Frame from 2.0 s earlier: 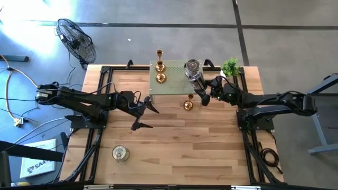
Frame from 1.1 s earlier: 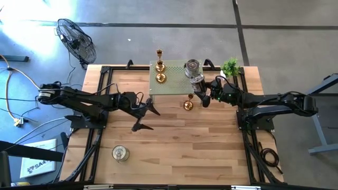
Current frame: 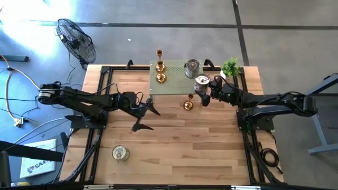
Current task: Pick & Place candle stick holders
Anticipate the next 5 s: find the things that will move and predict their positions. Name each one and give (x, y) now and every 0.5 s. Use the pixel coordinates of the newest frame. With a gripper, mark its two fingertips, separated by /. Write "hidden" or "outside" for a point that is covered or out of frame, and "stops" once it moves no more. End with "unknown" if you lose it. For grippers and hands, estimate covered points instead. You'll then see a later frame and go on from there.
robot's right gripper: (196, 91)/(202, 83) (192, 90)/(198, 82) (191, 90)/(198, 82) (190, 90)/(197, 81) (189, 90)/(195, 81) (189, 93)/(193, 83) (188, 92)/(193, 82) (188, 90)/(193, 79) (189, 88)/(194, 77) (189, 87)/(195, 75) (187, 84)/(193, 71)

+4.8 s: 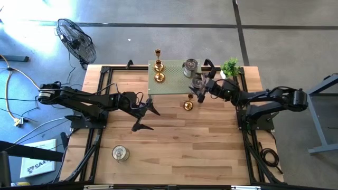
robot's right gripper: (189, 86)/(195, 73) (186, 83)/(192, 70) (187, 80)/(193, 67) (186, 86)/(190, 71) (187, 96)/(188, 80) (192, 107)/(189, 90) (202, 113)/(195, 97) (200, 104)/(201, 90) (202, 95)/(208, 83) (206, 81)/(216, 71) (202, 81)/(212, 71)

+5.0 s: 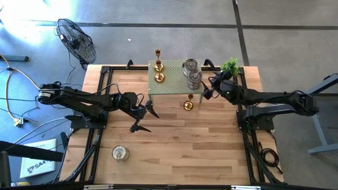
robot's left gripper: (159, 118)/(151, 131) (158, 119)/(151, 132) (159, 118)/(151, 131) (155, 125)/(146, 137) (155, 129)/(146, 142) (154, 129)/(146, 142) (154, 129)/(146, 141) (155, 128)/(147, 141) (156, 128)/(149, 141) (159, 122)/(153, 136) (161, 120)/(156, 135)
robot's right gripper: (202, 81)/(212, 71) (207, 77)/(219, 70) (206, 90)/(215, 79) (206, 99)/(211, 86) (206, 117)/(206, 102) (209, 130)/(205, 115) (207, 130)/(204, 117) (207, 131)/(204, 118) (204, 132)/(202, 119) (196, 120)/(200, 107) (188, 114)/(195, 103)

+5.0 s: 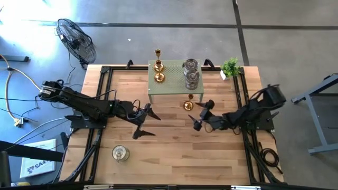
gold candlestick holder: (189, 103) (189, 103) (189, 103) (189, 103) (188, 105) (185, 110) (181, 113) (178, 114) stops
robot's left gripper: (161, 120)/(156, 135) (160, 121)/(155, 135) (160, 121)/(155, 135) (161, 117)/(157, 132) (161, 114)/(158, 129) (161, 114)/(158, 129) (170, 112)/(169, 128) (176, 106)/(177, 121) (182, 105)/(183, 121) (183, 106)/(183, 120) (187, 114)/(187, 118)
robot's right gripper: (188, 114)/(195, 103) (184, 109)/(191, 99) (184, 105)/(191, 96) (185, 102)/(190, 96) (185, 103)/(186, 102) (184, 109)/(184, 109) (179, 112)/(179, 112) (176, 114)/(176, 113) stops

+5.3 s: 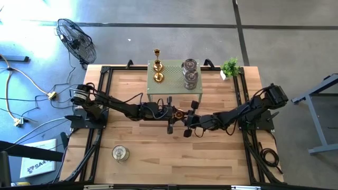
gold candlestick holder: (178, 115) (176, 114) (171, 111) (166, 108) (161, 106) (152, 87) (150, 84) (151, 84) (152, 83) stops
robot's left gripper: (187, 114)/(187, 117) (185, 109)/(185, 111) (184, 107)/(184, 108) (176, 104)/(176, 105) (169, 102)/(169, 102) (162, 85)/(163, 85) (154, 74)/(154, 74) (159, 77)/(159, 77) (159, 74)/(159, 75) (161, 74)/(161, 75) (166, 75)/(166, 75)
robot's right gripper: (176, 116)/(176, 114) (177, 122)/(177, 118) (184, 125)/(184, 120) (189, 137)/(188, 133) (186, 133)/(186, 128) (186, 130)/(185, 125) (186, 129)/(186, 125) (186, 125)/(186, 120) stops

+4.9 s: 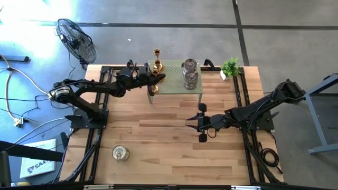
gold candlestick holder: (154, 82) (153, 82) (153, 82) (155, 83) (158, 84) (161, 83) stops
robot's left gripper: (166, 75)/(166, 75) (166, 75)/(166, 75) (167, 75)/(167, 75) (167, 78)/(167, 78) (173, 80)/(173, 80) (175, 81)/(175, 81) (175, 82)/(175, 82) (174, 79)/(174, 79) (172, 78)/(172, 80) (170, 77)/(170, 81) (167, 77)/(167, 81)

